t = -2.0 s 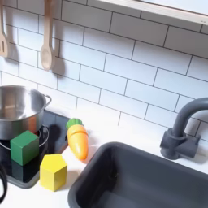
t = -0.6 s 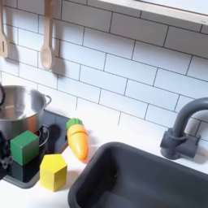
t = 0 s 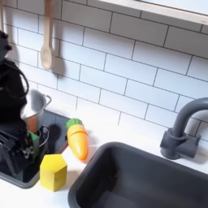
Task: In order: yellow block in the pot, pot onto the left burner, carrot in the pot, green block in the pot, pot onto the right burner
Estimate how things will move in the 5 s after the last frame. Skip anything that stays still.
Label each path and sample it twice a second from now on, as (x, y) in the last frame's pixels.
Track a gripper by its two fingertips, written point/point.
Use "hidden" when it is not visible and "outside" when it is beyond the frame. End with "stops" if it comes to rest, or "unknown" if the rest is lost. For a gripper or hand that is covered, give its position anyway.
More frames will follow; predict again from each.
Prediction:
gripper: outside/(23, 163) (9, 144)/(34, 163) (9, 143)/(34, 163) (20, 129)/(38, 148) (35, 148)/(55, 165) (47, 164)/(71, 181) (52, 168)/(78, 185) (38, 156)/(65, 172) (38, 156)/(64, 170) (43, 164)/(67, 177) (46, 168)/(67, 179)

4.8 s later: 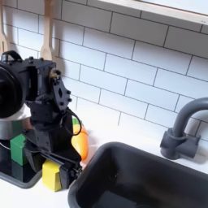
yellow pentagonal block: (55, 173) (56, 174) (53, 164) (40, 136) (22, 108) (9, 105) (2, 106) (3, 108) (18, 110) stops
gripper: (44, 167)/(68, 179) (48, 169)/(65, 177) (47, 166)/(64, 175) (33, 135)/(50, 143) (13, 104)/(31, 110) outside/(15, 106) outside/(2, 103) outside outside outside outside/(2, 102)

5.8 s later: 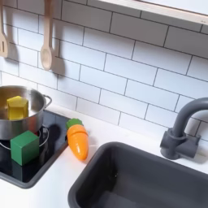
yellow pentagonal block: (18, 110) (18, 110) (20, 110) (26, 114) (30, 123) (29, 125) (20, 126) (10, 124) (6, 114) (3, 111) (0, 109)
steel pot: (16, 112) (16, 112) (18, 113) (22, 116) (24, 123) (22, 125) (15, 127) (7, 125) (4, 115) (2, 112) (0, 110)
green cube: (25, 148) (25, 148) (25, 148) (25, 149) (28, 154) (29, 156) (29, 158) stops
gripper: outside outside outside/(0, 111) outside outside outside outside outside outside outside outside

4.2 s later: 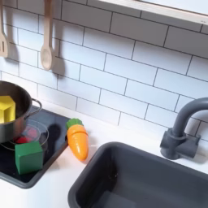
yellow pentagonal block: (5, 110) (2, 111) (0, 107) hidden hidden hidden hidden hidden hidden hidden hidden
steel pot: (3, 111) (1, 112) (0, 107) (0, 103) (0, 107) (0, 110) stops
gripper: outside outside outside outside outside outside outside outside outside/(11, 82) (24, 96)/(45, 106) (42, 103)/(63, 113)

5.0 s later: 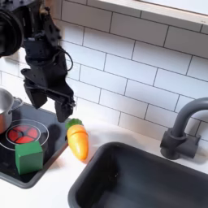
orange toy carrot: (78, 139) (78, 139) (79, 139) (85, 139) (91, 140) stops
gripper: (42, 103)/(63, 113) (58, 109)/(80, 119) (76, 117)/(98, 126) (76, 132)/(99, 140) (74, 133)/(98, 141) (61, 141)/(84, 149) (58, 140)/(80, 149) (62, 132)/(82, 143) (67, 131)/(83, 143) (69, 129)/(85, 141) (83, 132)/(99, 144)

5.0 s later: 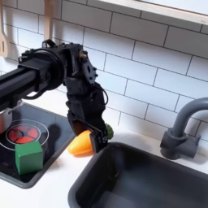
orange toy carrot: (91, 140) (92, 141) (93, 145) (81, 134) (57, 118) (26, 106) (3, 92) hidden hidden (0, 76) (0, 78)
gripper: (83, 132)/(99, 144) (86, 134)/(102, 148) (91, 143)/(104, 154) (85, 138)/(98, 148) (57, 117)/(72, 126) (23, 111)/(40, 118) outside/(9, 105) outside outside outside outside

